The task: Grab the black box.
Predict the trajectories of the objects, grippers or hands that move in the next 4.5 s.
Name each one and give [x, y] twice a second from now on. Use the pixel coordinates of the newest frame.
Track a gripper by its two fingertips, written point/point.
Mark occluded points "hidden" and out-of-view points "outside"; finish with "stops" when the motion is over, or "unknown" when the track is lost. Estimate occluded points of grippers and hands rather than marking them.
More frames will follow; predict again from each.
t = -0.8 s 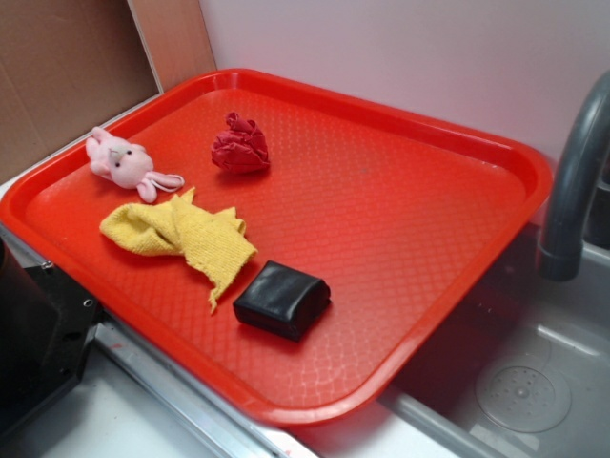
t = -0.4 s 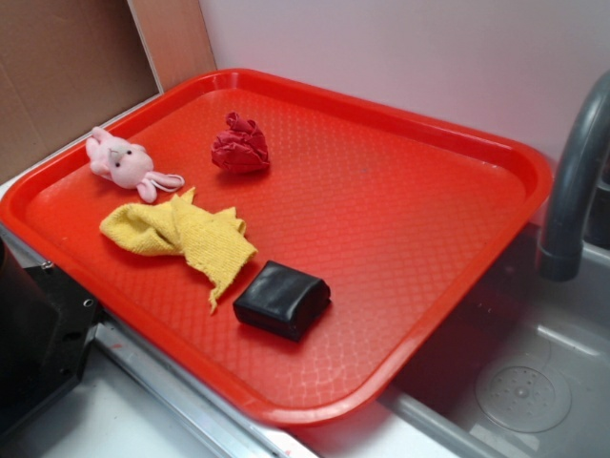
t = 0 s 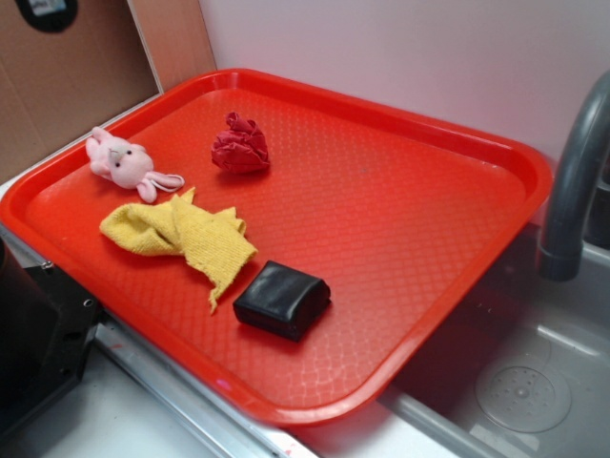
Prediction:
black box: [282, 300] [282, 300] [282, 300] [282, 300] [282, 300] [282, 300] [295, 303] [283, 279] [239, 162] [169, 81]
robot's right gripper: outside/[74, 20] [182, 56]/[150, 97] [225, 124]/[183, 181] [269, 186]/[228, 250] [299, 237]/[255, 302] [300, 257]/[254, 324] [312, 285]/[268, 351] [305, 273]/[270, 333] [240, 161]/[249, 206] [127, 64]/[176, 84]

